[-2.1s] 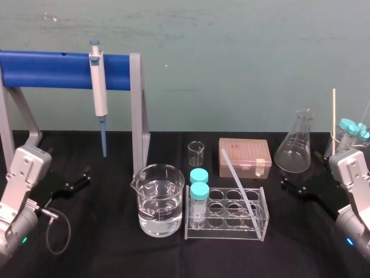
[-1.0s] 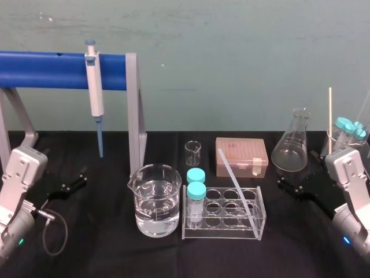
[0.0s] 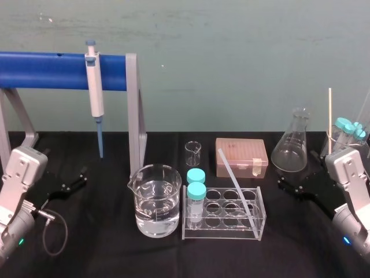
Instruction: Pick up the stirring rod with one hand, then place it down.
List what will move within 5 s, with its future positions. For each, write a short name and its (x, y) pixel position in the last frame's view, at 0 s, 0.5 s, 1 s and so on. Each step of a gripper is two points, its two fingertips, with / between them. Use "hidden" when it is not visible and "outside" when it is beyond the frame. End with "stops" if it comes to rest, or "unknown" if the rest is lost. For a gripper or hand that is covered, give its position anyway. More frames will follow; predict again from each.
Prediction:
translucent white stirring rod: (240, 193) (240, 193) (240, 193) (240, 193) (240, 193) (240, 193) (241, 194) (242, 194) (242, 193) (247, 179) (253, 162)
robot's right gripper: (280, 170)/(312, 154) (273, 163)/(303, 149) (248, 166)/(271, 149) (225, 181)/(245, 161) (217, 184)/(236, 164) (219, 182)/(235, 164) (224, 176)/(231, 168) (229, 174)/(231, 172) (229, 174)/(231, 172) (232, 167)/(234, 165) (241, 155)/(243, 153)

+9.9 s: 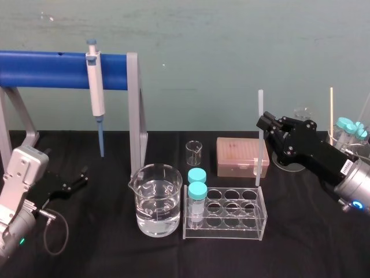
translucent white stirring rod: (261, 138) (263, 139) (264, 139) (264, 145) (261, 158) (257, 166) (253, 174) (250, 185) (247, 189) (245, 193) (243, 194)
robot's right gripper: (261, 118)/(263, 117) (261, 119)/(263, 117) (262, 119)/(264, 117) (263, 125)/(265, 123) (258, 141)/(260, 139) (255, 146)/(257, 144) (249, 155)/(251, 153) (246, 166)/(248, 164) (246, 168)/(247, 166) (241, 169)/(248, 162) (236, 173)/(252, 158)

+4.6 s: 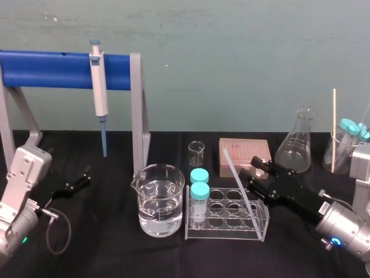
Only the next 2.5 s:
robot's right gripper: (240, 170)/(249, 161) (235, 174)/(254, 157) (283, 146)/(315, 137) (284, 171)/(315, 165) stops

